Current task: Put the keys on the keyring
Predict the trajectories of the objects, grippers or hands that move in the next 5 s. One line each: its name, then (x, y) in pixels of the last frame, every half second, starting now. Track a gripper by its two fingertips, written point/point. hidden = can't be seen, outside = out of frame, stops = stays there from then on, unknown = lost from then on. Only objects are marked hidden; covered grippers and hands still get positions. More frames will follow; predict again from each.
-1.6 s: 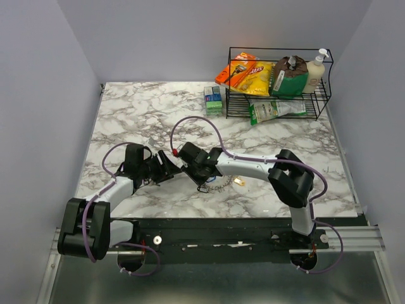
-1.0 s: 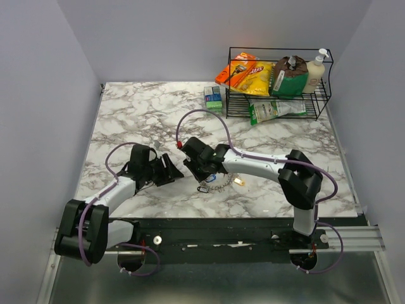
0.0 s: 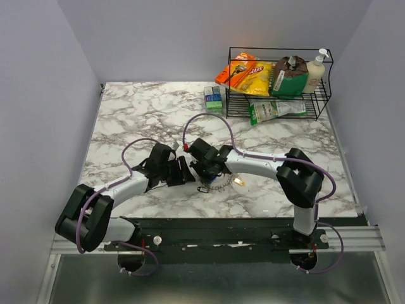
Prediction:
robot's left gripper: (186, 181)/(195, 179) (188, 182)/(197, 180) (189, 181)/(198, 180) (190, 181)/(199, 179) (192, 180)/(201, 179) (192, 180)/(201, 178) (190, 180)/(199, 179) (190, 180)/(199, 178) (187, 179)/(197, 178) (178, 174)/(188, 170) (175, 174)/(184, 170)

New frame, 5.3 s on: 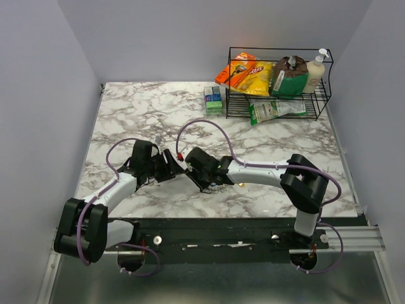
large metal keyring with tagged keys: (217, 179) (217, 179) (217, 179) (214, 176) (196, 172) (199, 161) (202, 161) (201, 167) (202, 164) stops
robot's left gripper: (175, 175)/(184, 170) (175, 175)/(184, 170) (175, 176)/(184, 172) (173, 167)/(183, 164) (171, 153)/(181, 151) (177, 139)/(185, 141) (189, 133)/(192, 139) (201, 145)/(202, 152) (202, 150)/(202, 152) (203, 151)/(203, 151) (200, 149)/(200, 149)
robot's right gripper: (197, 184)/(201, 180) (198, 186)/(202, 182) (200, 181)/(200, 181) (197, 174)/(197, 174) (195, 165)/(195, 165) (201, 147)/(201, 147) (201, 152)/(201, 152) (202, 154)/(202, 154) (203, 154)/(203, 154) (203, 153)/(203, 153) (206, 155)/(208, 139)

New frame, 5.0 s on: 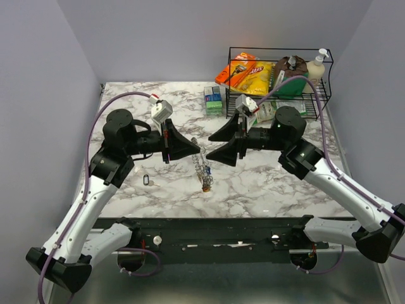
large metal keyring with tagged keys: (201, 163) (200, 164) (200, 166) (201, 168) (202, 168) (204, 168) (207, 167) (211, 168) (215, 169) (211, 171) (215, 184)
robot's left gripper: (200, 149)/(200, 149) (199, 150)/(199, 150) (198, 156)/(198, 156) (200, 157)/(200, 157) (202, 157)/(202, 157) (201, 155)/(201, 155) (200, 141)/(206, 151) (198, 136)/(203, 145) (205, 142)/(205, 151) (209, 146)/(209, 156) (209, 151)/(211, 157)
robot's right gripper: (206, 155)/(208, 139) (206, 153)/(208, 134) (204, 156)/(205, 140) (203, 157)/(205, 141) (202, 156)/(204, 144) (202, 153)/(202, 153) (203, 148)/(203, 148) (209, 150)/(209, 150) (216, 153)/(216, 153) (218, 153)/(218, 153) (215, 158)/(215, 158)

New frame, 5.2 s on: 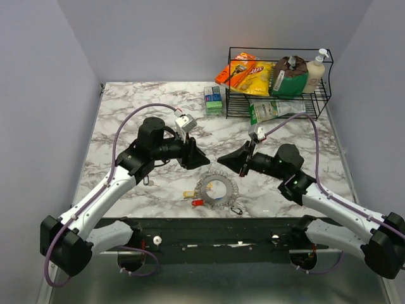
robot's left gripper: (206, 155)/(210, 161) (209, 166)/(215, 169) (218, 177)/(224, 180) stops
robot's right gripper: (218, 158)/(218, 158) (229, 175)/(234, 173) (233, 192)/(244, 191) (232, 189)/(242, 190) (231, 191)/(237, 191) (233, 193)/(236, 193) (231, 192)/(238, 192) (230, 193)/(236, 193) (230, 194)/(233, 194) (234, 193)/(236, 193) (230, 192)/(235, 192)

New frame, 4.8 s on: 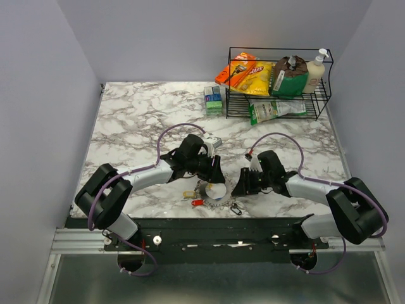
large metal keyring with tagged keys: (216, 189) (216, 189) (215, 189) (215, 190) (215, 190) (216, 190) (213, 189) (216, 189) (224, 189) (229, 188) (229, 187)
robot's left gripper: (220, 178)/(225, 181) (220, 178)/(225, 181) (219, 178)/(225, 181) (219, 179)/(225, 182) (219, 179)/(225, 182) (220, 178)/(225, 181) (221, 171)/(226, 175) (222, 166)/(227, 172) (216, 162)/(221, 173) (216, 168)/(221, 177) (216, 174)/(221, 182)
robot's right gripper: (232, 193)/(236, 193) (229, 192)/(235, 192) (227, 192)/(233, 192) (229, 193)/(232, 193) (231, 194)/(232, 194) (232, 193)/(232, 193) (229, 183)/(229, 183) (225, 178)/(225, 178) (223, 173)/(223, 173) (234, 177)/(235, 177) (245, 190)/(254, 191)

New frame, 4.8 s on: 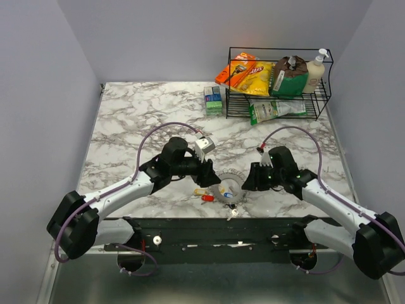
robot's left gripper: (216, 173)/(221, 181) (216, 174)/(222, 182) (216, 176)/(222, 183) (220, 181)/(222, 182) (222, 186)/(222, 186) (222, 184)/(222, 184) (219, 180)/(219, 180) stops
robot's right gripper: (242, 187)/(248, 186) (247, 194)/(256, 195) (245, 194)/(253, 194) (246, 199)/(255, 197) (245, 197)/(255, 195) (243, 197)/(253, 194) (239, 196)/(249, 193) (236, 196)/(243, 192) (237, 199)/(244, 196) (237, 199)/(242, 197) (237, 192)/(242, 190)

